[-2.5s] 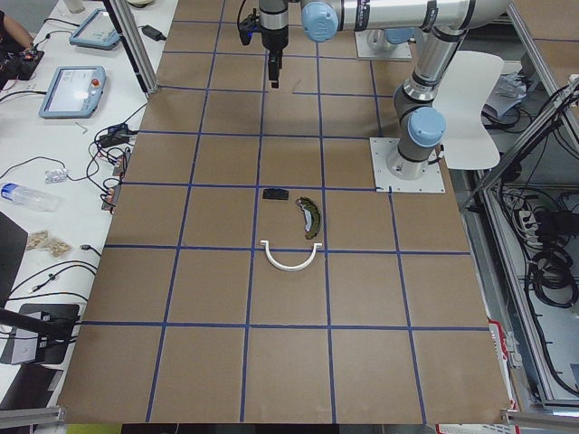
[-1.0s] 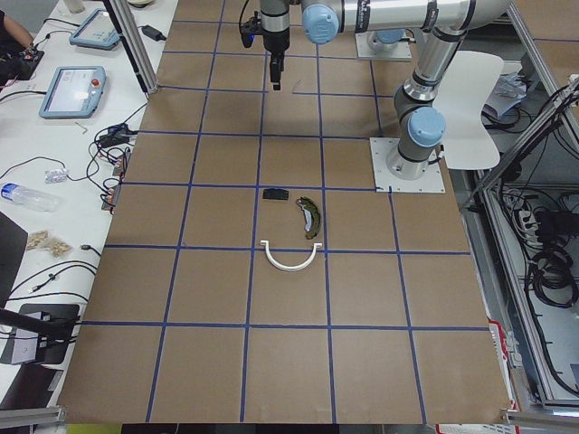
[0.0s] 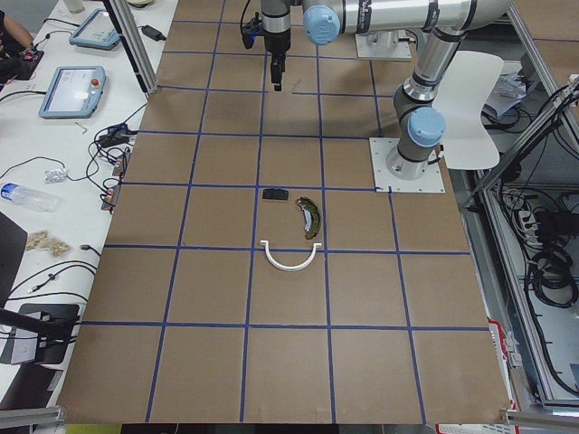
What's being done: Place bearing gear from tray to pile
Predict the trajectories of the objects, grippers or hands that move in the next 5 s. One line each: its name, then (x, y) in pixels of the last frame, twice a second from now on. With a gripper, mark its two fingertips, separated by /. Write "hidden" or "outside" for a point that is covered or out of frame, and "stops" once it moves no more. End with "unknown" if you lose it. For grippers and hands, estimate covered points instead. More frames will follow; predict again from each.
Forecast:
robot's right gripper: outside outside outside outside outside outside outside outside (265, 25)/(265, 23) (275, 83)/(275, 81) (277, 96)/(278, 93)

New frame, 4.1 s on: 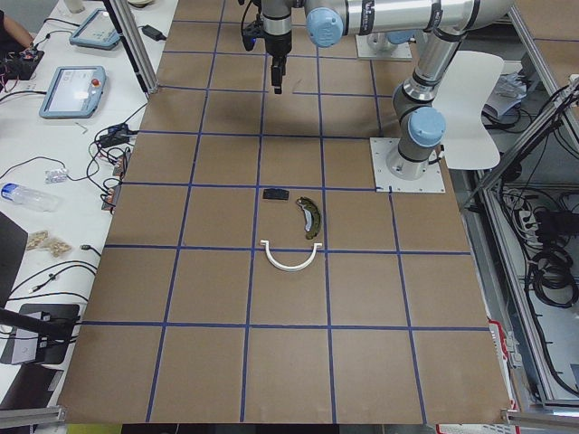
robot's left gripper: (278, 95)/(282, 77) (276, 89)/(279, 71) (276, 89)/(279, 71) (273, 93)/(276, 75) (263, 93)/(264, 76) (260, 92)/(262, 77) (267, 99)/(268, 84) (273, 108)/(274, 95) (275, 113)/(276, 100) (276, 113)/(277, 103) (276, 111)/(277, 107)
robot's right gripper: (266, 35)/(266, 33) (276, 89)/(277, 87) (275, 94)/(276, 89) (261, 40)/(261, 28) outside outside outside outside outside outside outside

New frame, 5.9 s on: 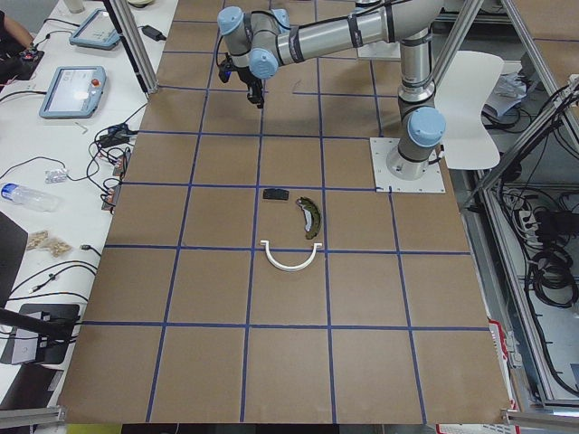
small black bearing gear: (260, 106) (262, 140) (264, 173) (266, 207) (272, 210) (277, 211) stops
small black bearing gear: hidden hidden hidden (271, 75) (271, 92) (271, 103) (271, 103) hidden (271, 103) stops
robot's left gripper: (261, 110)/(262, 106) (256, 161)/(257, 156) (263, 199)/(264, 193) (273, 208)/(274, 203) (281, 210)/(282, 204) (280, 213)/(282, 207) (269, 209)/(273, 190) (257, 153)/(262, 133) (262, 105)/(266, 88) (267, 95)/(270, 79) (270, 98)/(271, 83)
robot's right gripper: outside outside (265, 31)/(263, 28) (273, 78)/(273, 75) (275, 100)/(274, 96) (255, 64)/(256, 52) (252, 8)/outside outside outside outside (280, 4)/outside

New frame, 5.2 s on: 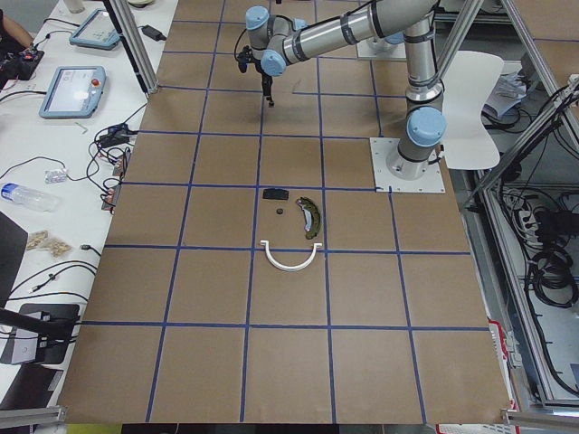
small black bearing gear: (271, 103) (271, 104) (271, 105) (270, 111) (263, 129) (256, 148) (254, 174) (261, 211) (267, 217) (270, 219) (272, 219)
robot's left gripper: (270, 101)/(271, 85) (271, 107)/(271, 93) (272, 109)/(273, 97) (274, 108)/(274, 101) (271, 105)/(272, 102) (256, 125)/(257, 121) (256, 177)/(257, 172) (268, 214)/(269, 208) (275, 218)/(276, 213) (278, 221)/(280, 215) (280, 221)/(281, 215)

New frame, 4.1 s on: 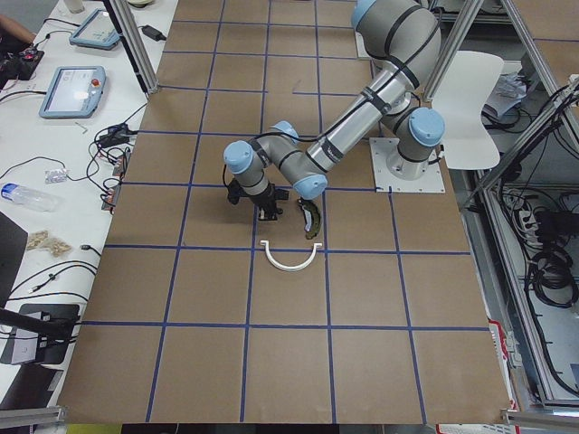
robot's left gripper: (276, 219)/(277, 213) (279, 221)/(280, 215) (280, 221)/(281, 215) (281, 223)/(283, 214) (269, 226)/(274, 204) (251, 197)/(258, 175) (245, 145)/(251, 124) (253, 94)/(260, 77) (268, 81)/(275, 64) (270, 85)/(276, 68) (271, 90)/(278, 73)

